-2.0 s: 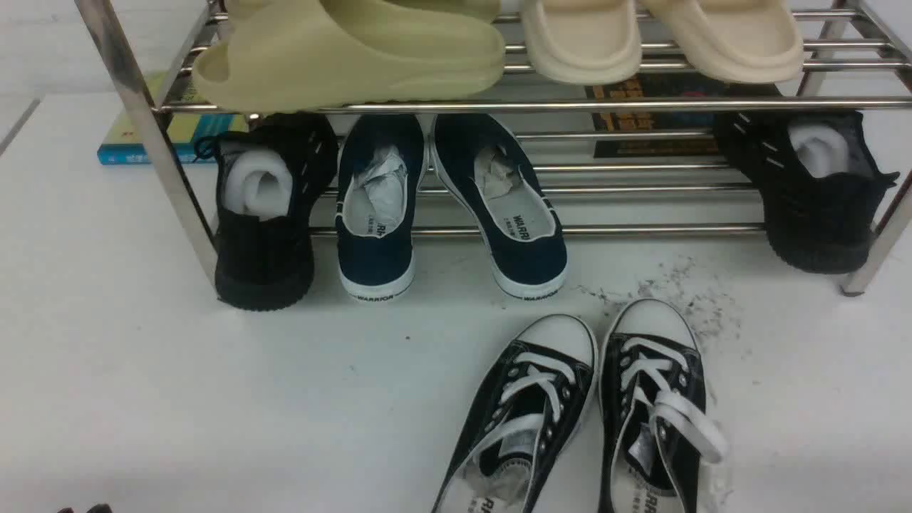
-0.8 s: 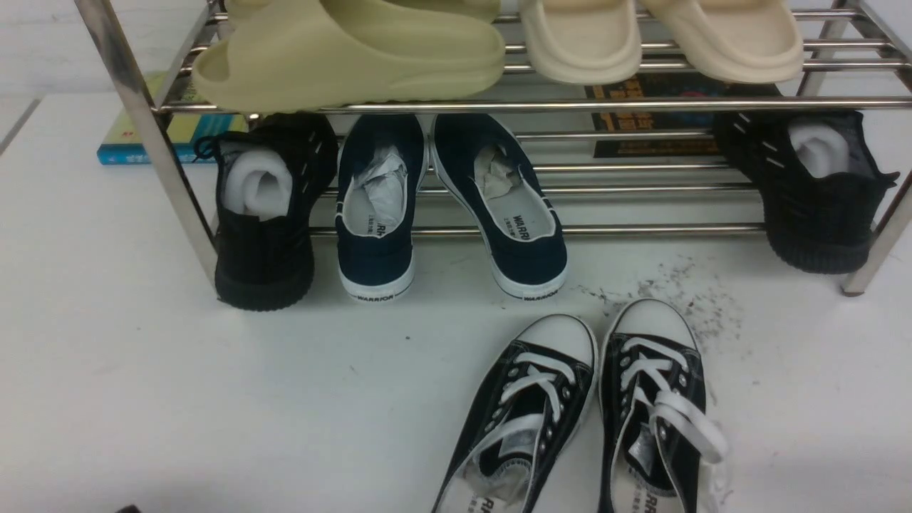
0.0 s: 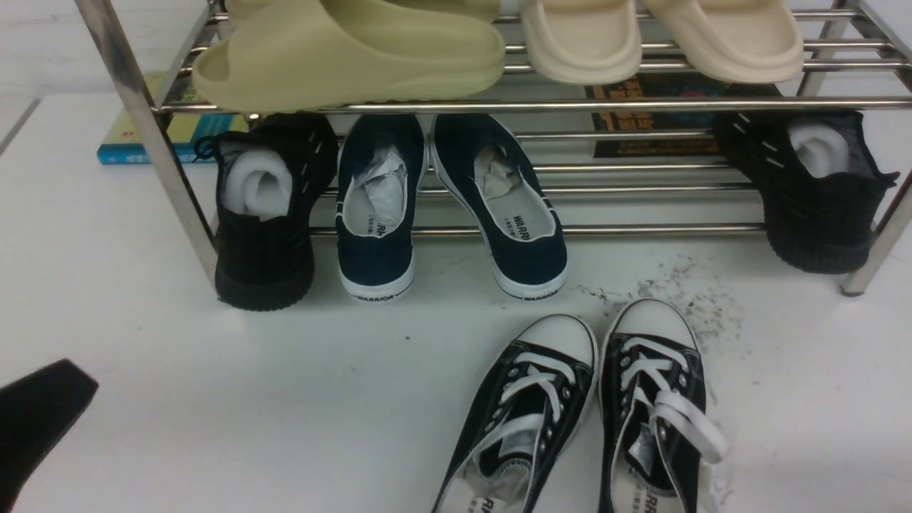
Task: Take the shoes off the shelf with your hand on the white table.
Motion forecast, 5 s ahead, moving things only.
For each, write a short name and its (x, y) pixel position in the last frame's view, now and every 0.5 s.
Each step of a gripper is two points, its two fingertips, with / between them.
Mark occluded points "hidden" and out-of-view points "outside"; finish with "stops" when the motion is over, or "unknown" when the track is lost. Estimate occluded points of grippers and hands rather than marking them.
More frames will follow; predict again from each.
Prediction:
navy slip-on shoe: (379, 200) (379, 200) (379, 200) (379, 200) (380, 203) (379, 204) (366, 191) (322, 314) (271, 470) (294, 443) (302, 412)
olive green slide sandal: (348, 54) (348, 54) (348, 54) (344, 48) (343, 41) stops
olive green slide sandal: (362, 4) (362, 4) (362, 4) (361, 1) (326, 46) (289, 97) (276, 118) stops
robot's left gripper: (78, 387)/(81, 381) (166, 314)/(175, 312) (368, 221)/(407, 223) (373, 207)/(417, 206) (391, 214)/(408, 214) (409, 203)/(413, 203) (405, 162)/(409, 162) (304, 315)/(308, 316) (286, 485)/(290, 485) (290, 506)/(296, 506) (299, 374)/(359, 370)

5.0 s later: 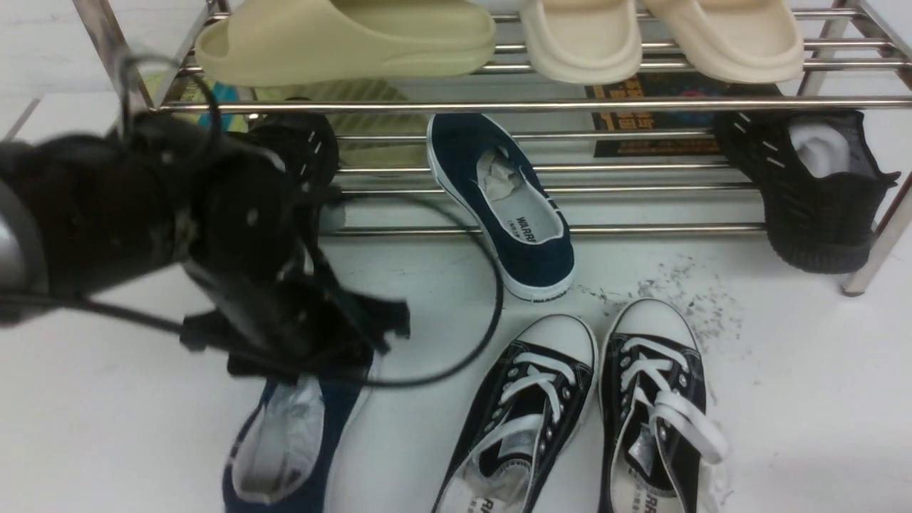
navy slip-on shoe: (502, 202) (502, 202) (502, 202) (502, 202) (502, 202) (503, 202) (500, 208) (461, 258) (406, 367) (381, 421) (388, 425)
robot's left gripper: (299, 374)/(359, 370) (287, 311)/(354, 308) (363, 232)/(420, 209) (432, 224)/(474, 187) (428, 203)/(473, 168) (466, 242)/(510, 211) (483, 241)/(505, 226) (422, 263)/(440, 261) (365, 336)/(371, 338) (333, 439)/(338, 440) (338, 442)/(344, 441)

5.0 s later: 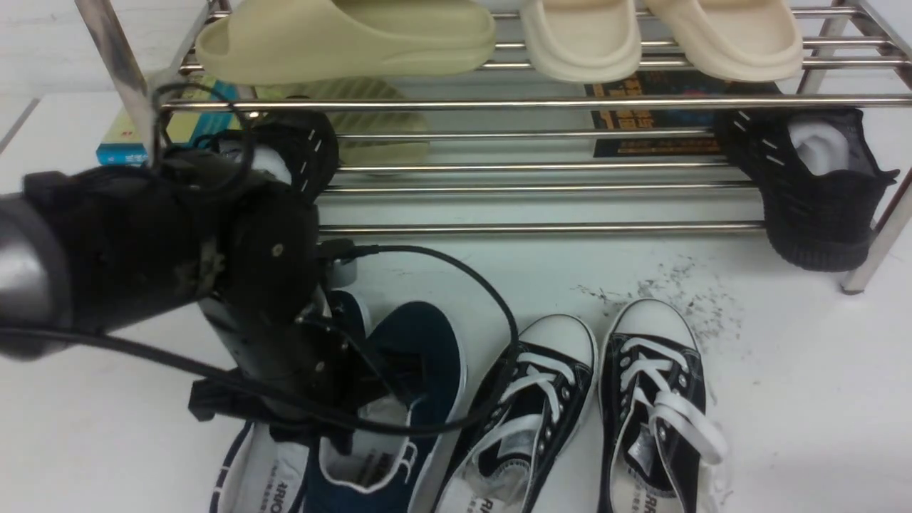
robot's left gripper: (338, 442)/(344, 441) (329, 458)/(353, 454) (297, 390)/(355, 380) (150, 342)/(156, 342) (152, 447)/(152, 447) (136, 414)/(138, 415) (131, 468)/(136, 469) (56, 502)/(61, 503) outside stops

